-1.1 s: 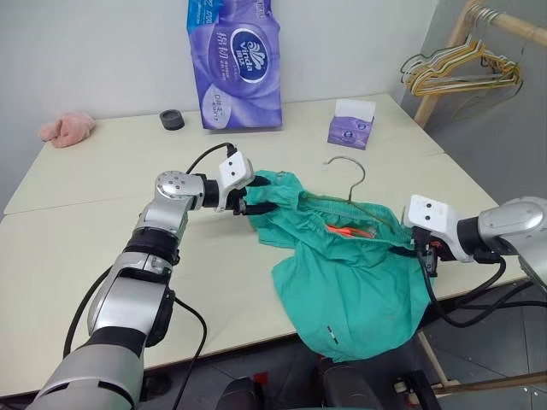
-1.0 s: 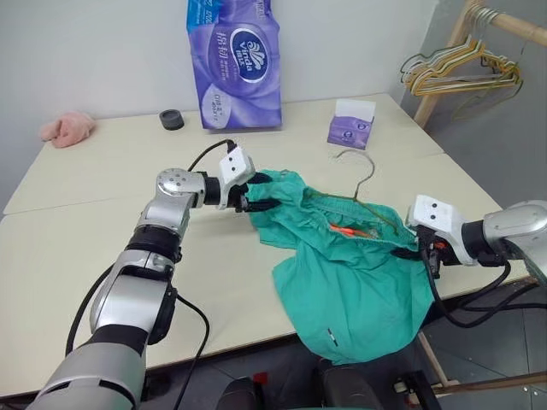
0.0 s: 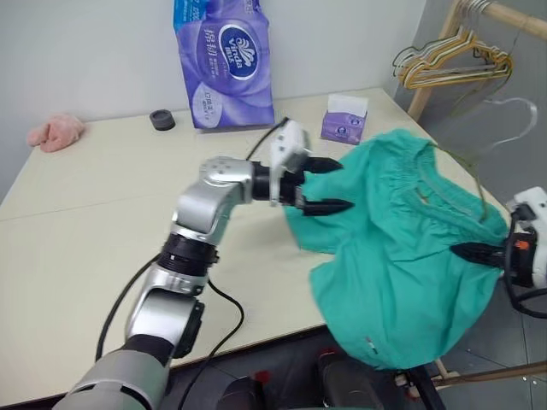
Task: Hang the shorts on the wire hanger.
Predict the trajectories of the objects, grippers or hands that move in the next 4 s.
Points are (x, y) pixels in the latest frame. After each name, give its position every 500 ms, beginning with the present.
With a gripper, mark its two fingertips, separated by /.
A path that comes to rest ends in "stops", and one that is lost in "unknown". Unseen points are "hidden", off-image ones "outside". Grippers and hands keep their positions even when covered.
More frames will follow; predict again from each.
green shorts: (400, 249) (467, 240) (528, 241) (532, 246) (535, 250) (537, 255) (537, 262) (517, 268) (503, 275)
left gripper: (344, 167)/(355, 205) (429, 158)/(444, 205) (497, 137)/(516, 193) (502, 127)/(520, 185) (508, 122)/(524, 182) (514, 133)/(525, 194) (500, 124)/(519, 179) (412, 120)/(444, 158) (253, 160)/(292, 166)
right gripper: (450, 249)/(453, 246) outside outside outside outside outside outside outside (364, 174)/(401, 151)

